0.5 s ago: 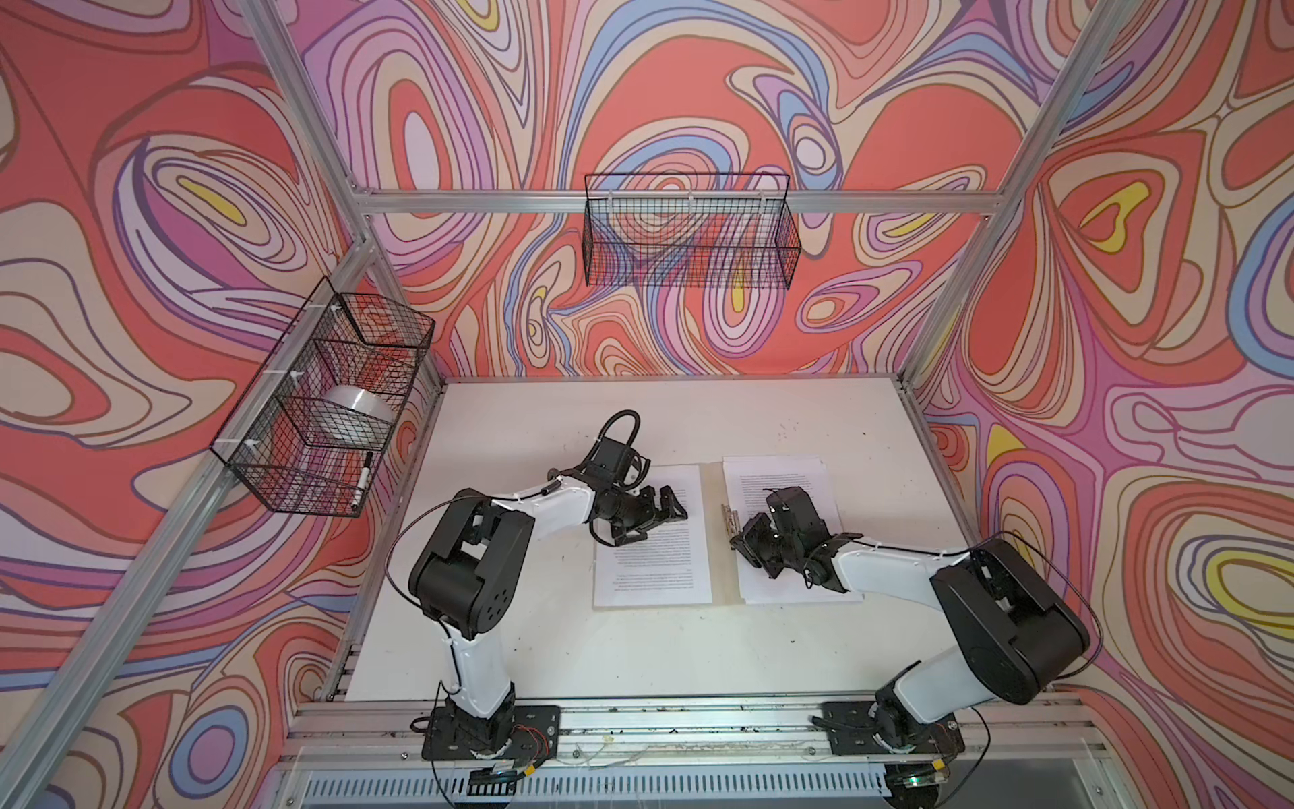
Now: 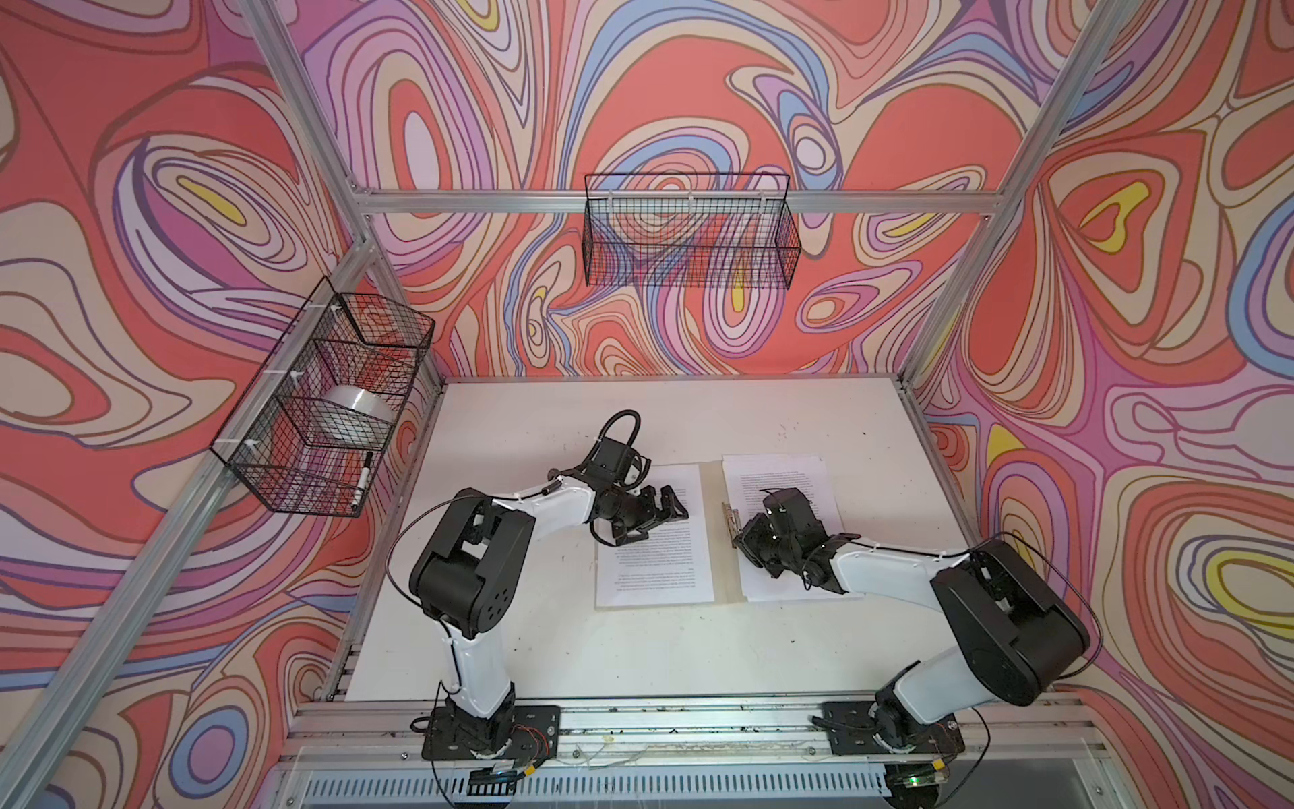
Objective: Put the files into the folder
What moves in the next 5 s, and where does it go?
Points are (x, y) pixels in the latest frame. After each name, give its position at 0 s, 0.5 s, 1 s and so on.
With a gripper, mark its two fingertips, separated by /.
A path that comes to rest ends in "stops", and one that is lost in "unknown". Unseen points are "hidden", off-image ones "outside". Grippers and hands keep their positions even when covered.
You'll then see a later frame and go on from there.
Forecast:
tan folder: (726, 532) (725, 530) (724, 528) (724, 529) (724, 530) (724, 530) (722, 525) (715, 527) (706, 530) (702, 533) (689, 517)
printed white sheet: (789, 528) (788, 527) (787, 526) (790, 527) (791, 528) (791, 528) (786, 523) (752, 529) (712, 538) hidden hidden
robot's left gripper: (647, 535)/(685, 517) (645, 533)/(683, 514) (644, 530)/(682, 511) (617, 498)/(654, 476) (574, 540)/(608, 513) (584, 537)/(617, 511) (601, 524)/(631, 496) (645, 477)/(674, 458) (702, 504)/(736, 488) (626, 524)/(656, 498) (638, 527)/(665, 500)
robot's right gripper: (740, 543)/(741, 544) (739, 538)/(740, 538) (736, 532)/(736, 532) (718, 505)/(751, 520) (814, 505)/(850, 531) (820, 505)/(850, 534) (814, 496)/(841, 523) (788, 497)/(813, 524) (777, 476)/(797, 509) (749, 499)/(776, 523) (721, 495)/(745, 516)

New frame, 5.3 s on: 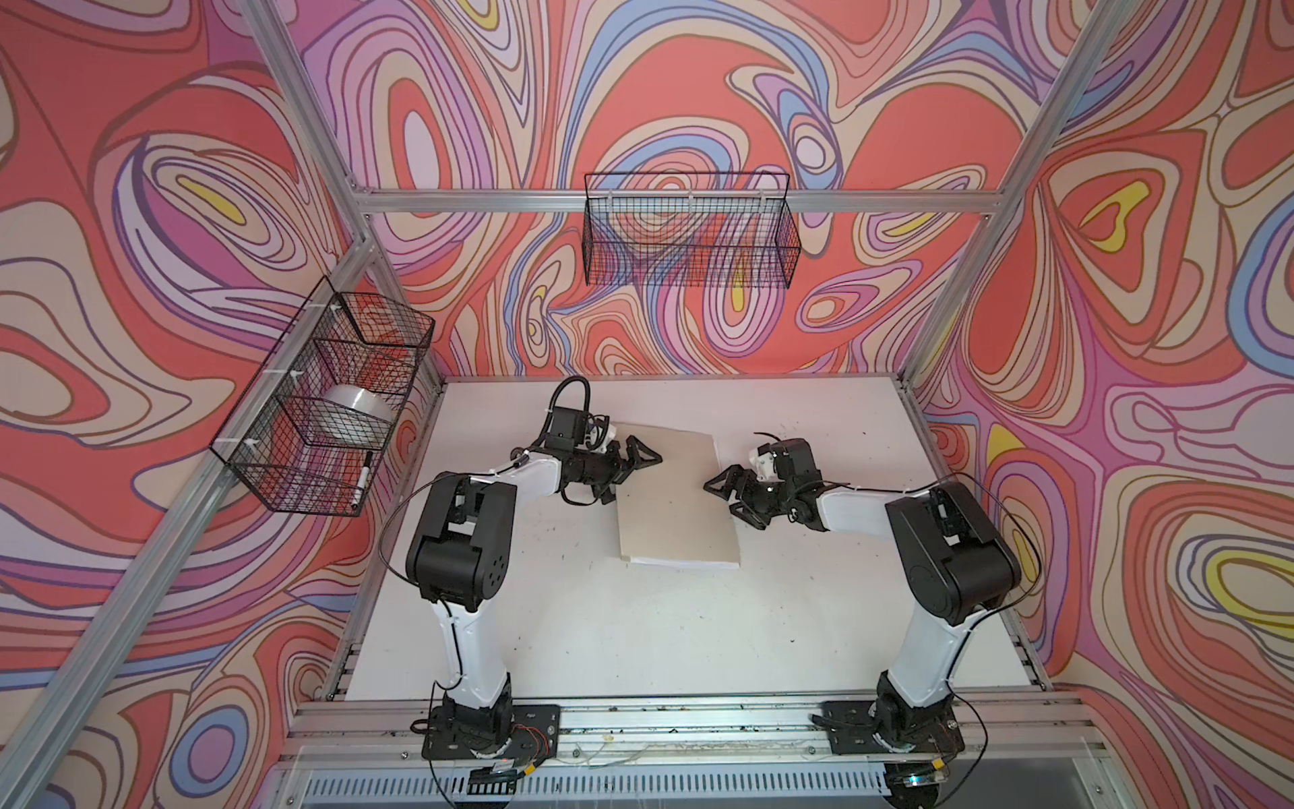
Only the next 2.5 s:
robot's left gripper: (636, 488)/(661, 461) (582, 486)/(612, 458) (496, 489)/(543, 468) (470, 511)/(520, 496) (482, 501)/(532, 493) (489, 493)/(539, 488)
robot's right gripper: (705, 487)/(728, 509) (724, 480)/(755, 504) (824, 436)/(867, 458) (837, 485)/(885, 498) (831, 462)/(878, 472) (821, 466)/(867, 472)

